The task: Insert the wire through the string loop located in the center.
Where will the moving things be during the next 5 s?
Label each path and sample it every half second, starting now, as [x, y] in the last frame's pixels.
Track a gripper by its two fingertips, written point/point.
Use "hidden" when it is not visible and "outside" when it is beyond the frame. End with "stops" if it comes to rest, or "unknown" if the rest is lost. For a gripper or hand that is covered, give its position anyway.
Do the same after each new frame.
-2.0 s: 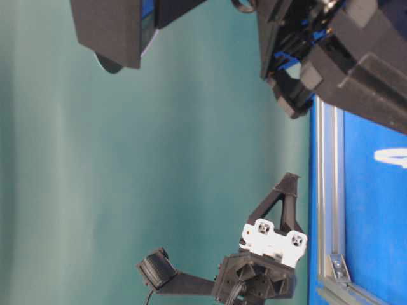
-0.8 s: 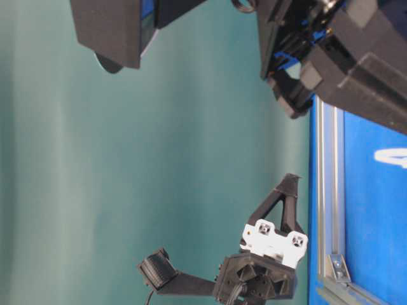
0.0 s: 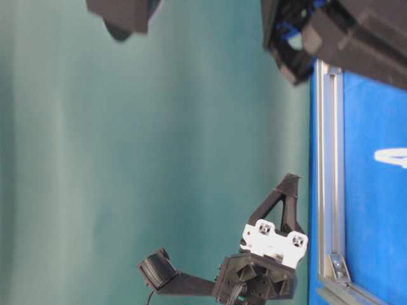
black wire with USB plug: hidden hidden hidden hidden [393, 102] [393, 102] [393, 102] [393, 102] [393, 102] [395, 118] [398, 145]
right gripper: outside outside outside outside [392, 51]/[383, 55] [392, 51]/[383, 55] [392, 51]/[383, 55] [392, 51]/[384, 55] [393, 51]/[384, 56] [395, 70]/[387, 74] [399, 103]/[391, 107]

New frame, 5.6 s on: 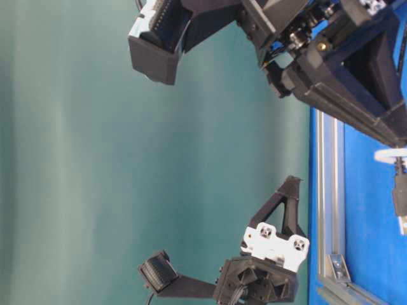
left gripper: [299, 178]/[295, 177] [318, 177]/[312, 175] [347, 182]/[337, 178] [362, 187]/[350, 183] [374, 191]/[349, 185] [393, 198]/[360, 191] [403, 204]/[380, 194] [406, 208]/[401, 193] [406, 208]/[401, 193] [406, 207]/[399, 198] [406, 205]/[398, 204]

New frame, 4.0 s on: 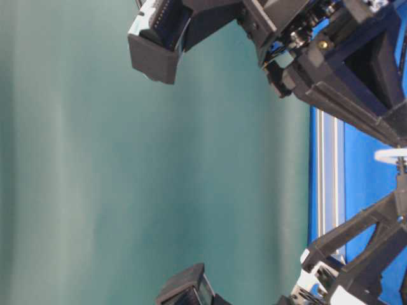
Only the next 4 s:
black wire with USB plug: [401, 178] [399, 178] [397, 178] [394, 179] [392, 181] [389, 184] [388, 240] [392, 257] [393, 259]
left gripper: [406, 208]/[401, 193] [406, 207]/[399, 198] [406, 205]/[398, 204] [406, 208]/[397, 208] [406, 212]/[396, 212] [406, 216]/[396, 216] outside outside outside
right gripper: [405, 144]/[397, 146] [403, 144]/[395, 146] [402, 144]/[393, 147] [403, 137]/[391, 146] [405, 130]/[388, 146] [406, 122]/[385, 145] stops

